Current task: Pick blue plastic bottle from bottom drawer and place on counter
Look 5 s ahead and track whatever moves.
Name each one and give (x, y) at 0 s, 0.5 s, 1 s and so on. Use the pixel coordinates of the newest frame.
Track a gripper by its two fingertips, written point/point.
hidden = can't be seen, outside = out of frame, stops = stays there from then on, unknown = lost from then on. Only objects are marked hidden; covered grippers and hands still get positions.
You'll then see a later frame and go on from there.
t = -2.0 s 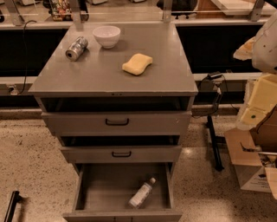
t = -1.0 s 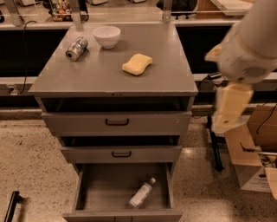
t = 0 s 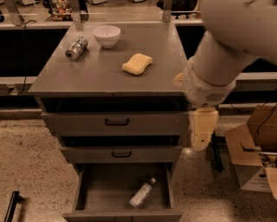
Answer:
robot gripper: (174, 82)/(197, 149) (149, 104)/(182, 165) (140, 112)/(172, 170) (148, 128)/(183, 178) (156, 144)/(194, 186) (150, 143)/(187, 184) (147, 155)/(185, 193) (149, 165)/(183, 203) (145, 166)/(179, 202) (139, 168)/(173, 201) (129, 170)/(161, 198)

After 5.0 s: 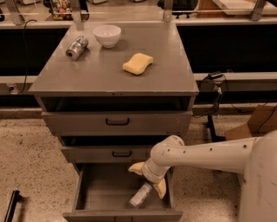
robot gripper: (129, 170)/(161, 198) (128, 172)/(159, 198) (126, 174)/(156, 199) (127, 179)/(156, 204) (129, 183)/(156, 208) (129, 184)/(157, 209) (129, 186)/(156, 209) (132, 185)/(158, 207) (132, 185)/(157, 206) (135, 189)/(151, 203) (136, 191)/(148, 202)

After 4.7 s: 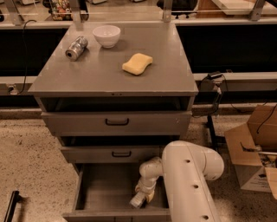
clear plastic bottle: (142, 194) (143, 194) (142, 191) (139, 187) (137, 182) (135, 178) (133, 173) (132, 166) (133, 154) (134, 145) (134, 145)
robot gripper: (136, 191)/(148, 202) (137, 191)/(148, 202) (135, 188)/(146, 199) (132, 183)/(144, 194) (130, 178)/(143, 190) (128, 173)/(142, 185) (125, 169)/(140, 181) (123, 163)/(140, 174) (124, 150)/(141, 161) (125, 141)/(142, 152) (125, 141)/(142, 152)

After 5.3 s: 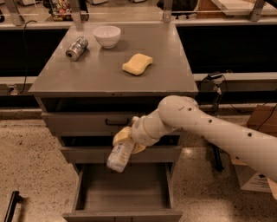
clear plastic bottle: (123, 147) (108, 148) (101, 140) (101, 111) (98, 85) (96, 68) (93, 59) (97, 62) (97, 64) (95, 65) (87, 66)
robot gripper: (114, 144)/(132, 153) (97, 145)/(119, 154) (90, 136)/(112, 146) (88, 108)/(111, 119) (84, 81)/(106, 95) (82, 63)/(103, 78) (83, 52)/(101, 70) (89, 54)/(105, 72) (90, 55)/(106, 74) (89, 52)/(107, 77) (88, 42)/(114, 80)

